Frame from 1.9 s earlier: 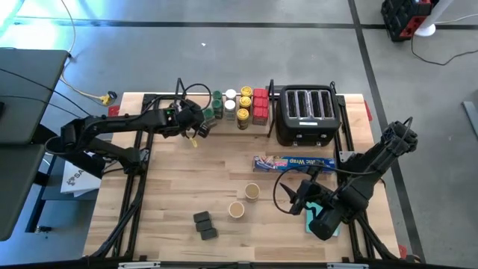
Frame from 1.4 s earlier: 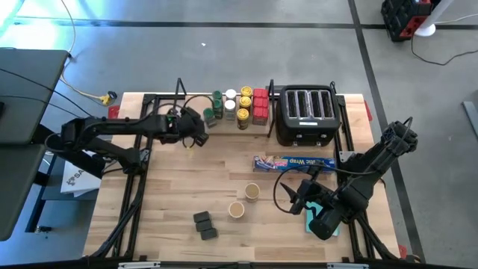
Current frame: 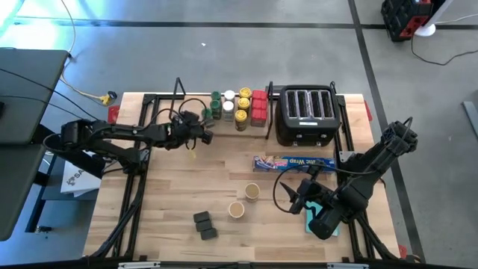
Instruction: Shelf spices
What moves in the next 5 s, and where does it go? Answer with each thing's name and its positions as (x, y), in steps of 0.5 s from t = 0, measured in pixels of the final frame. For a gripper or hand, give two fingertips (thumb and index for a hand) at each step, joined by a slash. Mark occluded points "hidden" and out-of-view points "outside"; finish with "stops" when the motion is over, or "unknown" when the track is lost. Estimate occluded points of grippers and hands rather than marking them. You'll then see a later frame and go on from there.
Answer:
robot's left gripper: (201, 121)/(204, 123) (201, 120)/(204, 121) (205, 113)/(208, 116) (203, 107)/(209, 115) (198, 103)/(206, 114) (196, 101)/(204, 111) (197, 102)/(205, 112) (198, 106)/(204, 113) (200, 121)/(201, 131) (214, 123)/(212, 133) (216, 119)/(214, 129)

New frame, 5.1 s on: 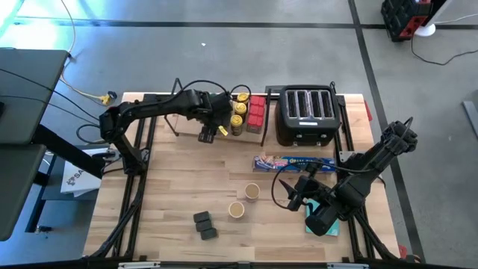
robot's left gripper: (217, 117)/(215, 128) (216, 113)/(213, 125) (220, 117)/(219, 124) (223, 120)/(223, 120) (220, 116)/(220, 116) (216, 117)/(216, 117) (217, 114)/(217, 114) (204, 128)/(204, 128) (199, 130)/(199, 130) (208, 121)/(208, 121) (211, 130)/(211, 130)

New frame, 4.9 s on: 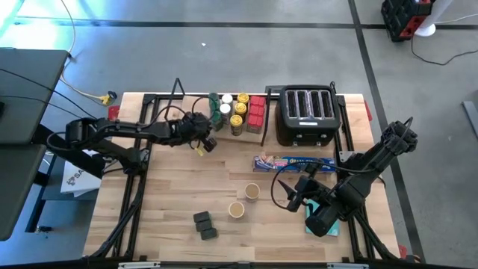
robot's left gripper: (212, 128)/(212, 128) (212, 141)/(212, 142) (205, 148)/(205, 148) (193, 133)/(193, 133) (186, 126)/(186, 126) (188, 129)/(188, 129) (190, 132)/(190, 132) stops
robot's right gripper: (278, 179)/(287, 164) (277, 178)/(286, 163) (246, 182)/(250, 165) (220, 134)/(223, 119) (208, 123)/(210, 109) (213, 130)/(214, 117) (212, 133)/(212, 119) (211, 133)/(211, 119) (212, 131)/(213, 117) (211, 132)/(210, 119) (209, 130)/(207, 116)

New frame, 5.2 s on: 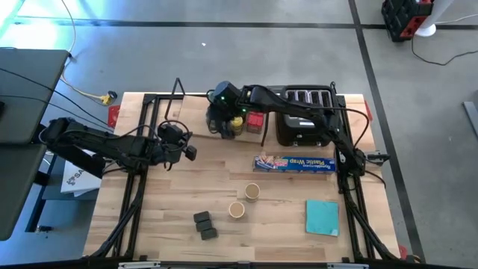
robot's left gripper: (192, 133)/(192, 133) (195, 122)/(195, 123) (201, 101)/(201, 101) (205, 96)/(205, 96) (209, 97)/(209, 97) (211, 93)/(211, 93) (212, 93)/(212, 93) (211, 86)/(211, 86) (215, 87)/(215, 87) (201, 111)/(201, 111) (191, 117)/(191, 117)
robot's right gripper: (212, 131)/(209, 117) (242, 138)/(241, 123) (258, 138)/(260, 122) (261, 135)/(264, 119) stops

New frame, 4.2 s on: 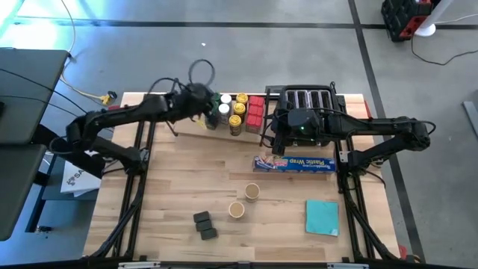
robot's left gripper: (216, 100)/(216, 100) (202, 108)/(202, 108) (191, 122)/(191, 122) (200, 123)/(200, 123) (204, 124)/(204, 124) (204, 125)/(204, 125) (206, 123)/(206, 123) (211, 136)/(211, 136) (238, 188)/(238, 188) (242, 203)/(244, 208) (193, 208)/(201, 219)
robot's right gripper: (259, 134)/(263, 118) (259, 134)/(263, 118) (259, 134)/(263, 118) (259, 134)/(263, 118) (259, 134)/(263, 118) (259, 134)/(263, 118) (260, 134)/(263, 118) (261, 162)/(257, 145) (264, 184)/(258, 168) stops

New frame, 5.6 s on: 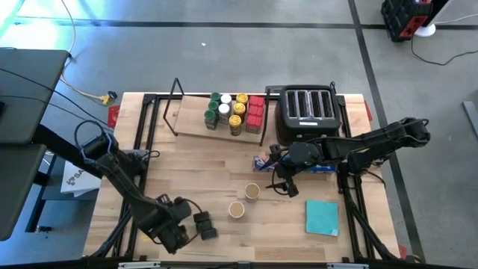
black-lidded spice tin: (202, 217) (202, 217) hidden (201, 215) (200, 211) (203, 213) (204, 211) (204, 208) (198, 152) (191, 102) (196, 96)
human hand: outside outside outside outside outside outside outside outside outside (159, 264)/(155, 253) (152, 247)/(145, 236)
robot's left gripper: (175, 214)/(181, 227) (195, 204)/(202, 214) (203, 194)/(208, 206) (204, 196)/(205, 210) (214, 191)/(209, 204) (221, 195)/(217, 207) (221, 195)/(218, 205) (214, 185)/(213, 192) (202, 131)/(203, 138) (194, 87)/(195, 93) (200, 89)/(199, 94)

